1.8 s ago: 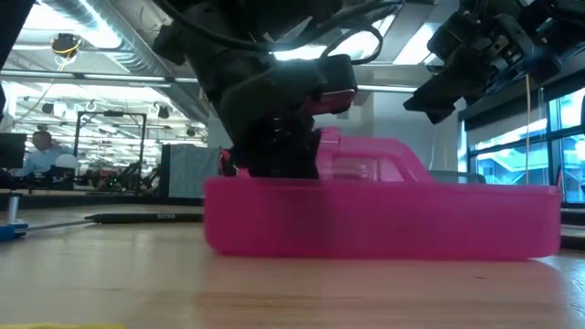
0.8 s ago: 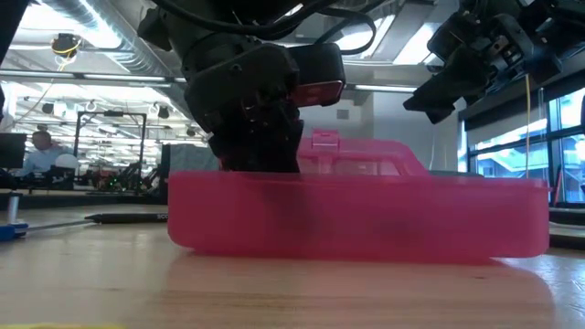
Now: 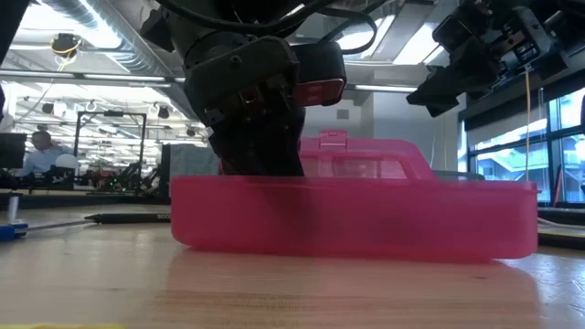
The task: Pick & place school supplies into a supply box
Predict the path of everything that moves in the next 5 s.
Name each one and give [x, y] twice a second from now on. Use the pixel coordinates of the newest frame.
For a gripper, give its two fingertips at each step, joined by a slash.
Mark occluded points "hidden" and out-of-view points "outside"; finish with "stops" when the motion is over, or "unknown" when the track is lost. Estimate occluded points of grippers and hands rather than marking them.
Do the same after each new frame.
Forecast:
pink plastic supply box: [355, 201] [352, 185] [350, 169] [348, 163] stops
black pen with white logo: [155, 218] [155, 218] [155, 218] [155, 218] [155, 218] [155, 218] [155, 218] [155, 218] [157, 218] [175, 204] [231, 142]
robot's left gripper: [310, 229]/[314, 228] [316, 199]/[320, 197] [317, 135]/[322, 131] [303, 107]/[307, 103] [234, 88]/[236, 86] [183, 116]/[186, 117] [182, 151]/[184, 149] [192, 195]/[194, 195] [186, 226]/[187, 228] [188, 222]/[188, 223] [231, 140]/[231, 140]
robot's right gripper: [419, 89]/[408, 98] [418, 88]/[407, 97] [418, 88]/[407, 97] [420, 91]/[409, 100] [418, 109]/[411, 117] [421, 82]/[417, 93] stops

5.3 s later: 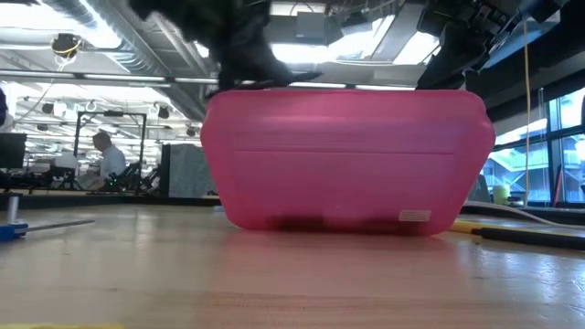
pink plastic supply box: [348, 163] [348, 163] [348, 163] [348, 164] [358, 185] [363, 199] [350, 181] [344, 164] stops
black pen with white logo: [265, 84] hidden hidden [315, 167] hidden hidden hidden hidden hidden hidden hidden
robot's left gripper: [290, 82]/[290, 80] [355, 101]/[356, 98] [359, 112]/[359, 108] [370, 163]/[371, 160] [372, 207]/[373, 204] [370, 233]/[373, 229] [373, 173]/[377, 154] [309, 101]/[312, 92] [275, 110]/[279, 103] [255, 95]/[259, 90] [254, 95]/[257, 90]
robot's right gripper: [419, 84]/[415, 94] [424, 88]/[419, 97] [431, 94]/[425, 103] [431, 95]/[426, 104] [432, 95]/[427, 105] [433, 96]/[428, 106] [433, 97]/[428, 105] [433, 96]/[428, 106] [426, 103]/[424, 112] [438, 150]/[437, 157] [453, 181]/[454, 184]

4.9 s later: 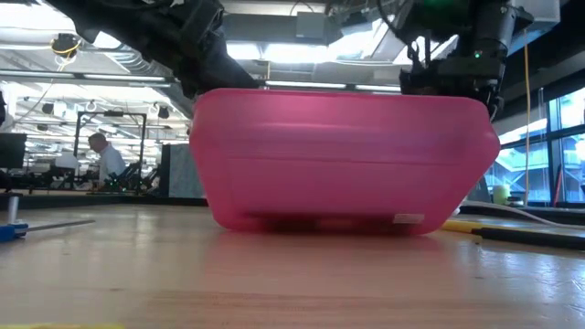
yellow pen: [515, 229] [515, 229] [513, 228] [512, 228] [518, 225] [507, 230] [507, 230] [507, 230] [507, 230] [512, 229] [526, 215]
robot's left gripper: [254, 94]/[257, 89] [252, 97]/[255, 93] [252, 98]/[255, 93] [252, 98]/[255, 93] [252, 97]/[255, 93] [252, 97]/[255, 93] [251, 99]/[254, 95] [250, 100]/[253, 97] stops
robot's right gripper: [449, 170]/[450, 175] [465, 210]/[466, 211] [479, 236]/[479, 235] [482, 240]/[482, 238] [491, 214]/[490, 214] [496, 204]/[493, 204] [501, 202]/[490, 203] [487, 206]/[461, 205] [492, 236]/[465, 231] [487, 244]/[480, 242] [491, 221]/[484, 220]

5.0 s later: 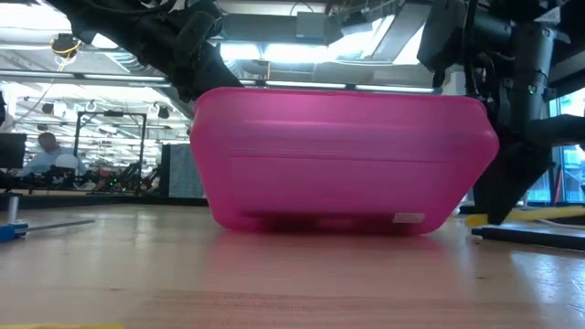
pink plastic supply box: [344, 162] [344, 162] [344, 162] [352, 166] [369, 185] [369, 187] [367, 188] [364, 182] [357, 168] [354, 162] [357, 168]
yellow pen: [526, 215] [463, 157] [333, 83] hidden hidden hidden hidden hidden hidden hidden hidden
robot's left gripper: [248, 104]/[251, 100] [248, 104]/[251, 101] [248, 105]/[250, 102] [246, 108]/[248, 104] [246, 109]/[248, 105] [246, 109]/[248, 105] [244, 111]/[246, 108] [243, 113]/[245, 110] stops
robot's right gripper: [491, 221]/[484, 220] [423, 158]/[419, 157] [317, 72]/[316, 78] [328, 146]/[326, 153] [342, 214]/[339, 220] [344, 217]/[337, 225] [339, 202]/[329, 214] [354, 136]/[345, 151] [454, 123]/[445, 136] [490, 164]/[483, 169] [507, 211]/[498, 208]

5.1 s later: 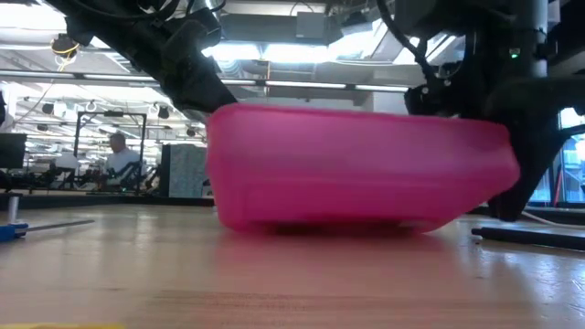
pink plastic supply box: [357, 170] [357, 188] [354, 178] [352, 168] [348, 163] [347, 163] [347, 163] [350, 168] [356, 181] [362, 193] [367, 202]
black pen: [539, 239] [539, 239] [533, 228] [526, 217] [519, 199] [487, 154] [404, 86] [375, 106] [361, 137] hidden hidden
robot's right gripper: [507, 219]/[498, 215] [507, 246]/[497, 242] [510, 250]/[508, 248] [485, 217]/[484, 216] [463, 193]/[463, 192] [433, 141]/[433, 141] [347, 13]/[347, 17] [327, 52]/[325, 58] [315, 138]/[314, 142] [309, 172]/[307, 177] [315, 175]/[312, 179]

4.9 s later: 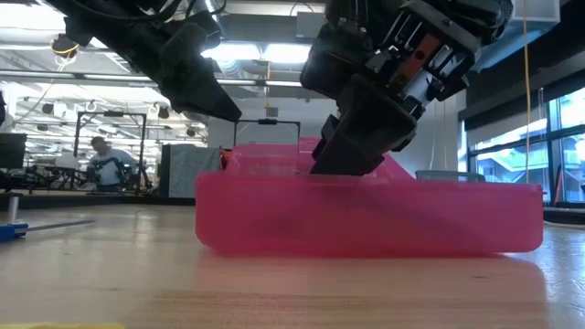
robot's left gripper: [238, 119]/[240, 117] [238, 119]/[240, 117] [238, 119]/[240, 117] [238, 119]/[240, 117] [237, 116]/[238, 113] [246, 41]/[246, 39] outside outside [246, 8]/outside outside [231, 5]/outside
robot's right gripper: [315, 175]/[312, 179] [317, 172]/[311, 181] [318, 170]/[308, 184] [341, 146]/[330, 156] [427, 101]/[415, 109] [434, 94]/[427, 100] [429, 108]/[423, 112] [424, 99]/[417, 102] stops

